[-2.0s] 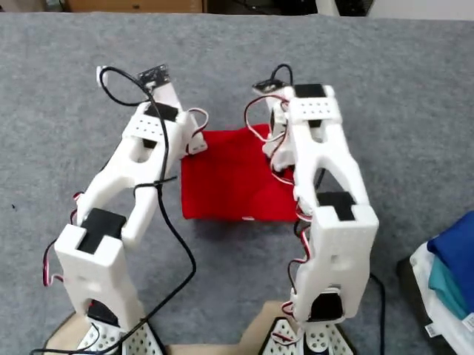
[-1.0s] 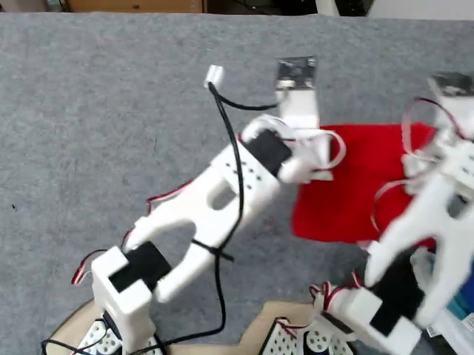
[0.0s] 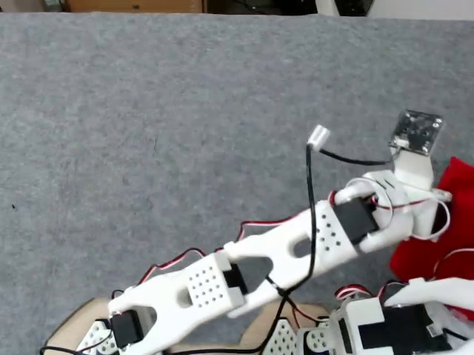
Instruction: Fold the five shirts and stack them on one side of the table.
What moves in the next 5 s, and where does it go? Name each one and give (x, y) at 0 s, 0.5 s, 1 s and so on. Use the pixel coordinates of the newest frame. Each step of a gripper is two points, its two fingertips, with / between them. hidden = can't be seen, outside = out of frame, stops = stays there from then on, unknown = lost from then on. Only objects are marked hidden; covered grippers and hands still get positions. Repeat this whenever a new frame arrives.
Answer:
folded red shirt: (447, 248) (452, 264) (450, 271) stops
left gripper: (419, 236)/(425, 236) (433, 248)/(440, 248) (432, 245)/(453, 245) (385, 191)/(406, 188) (242, 130)/(260, 123) (77, 70)/(92, 59) (87, 143)/(101, 134) (98, 200)/(111, 192) (110, 233)/(121, 228) (120, 260)/(129, 256) (120, 260)/(129, 256)
right gripper: outside outside outside outside outside (310, 149)/(326, 143) (308, 163)/(324, 157) (304, 187)/(318, 182) (297, 227)/(308, 222) (293, 258)/(301, 255) (297, 259)/(305, 255)

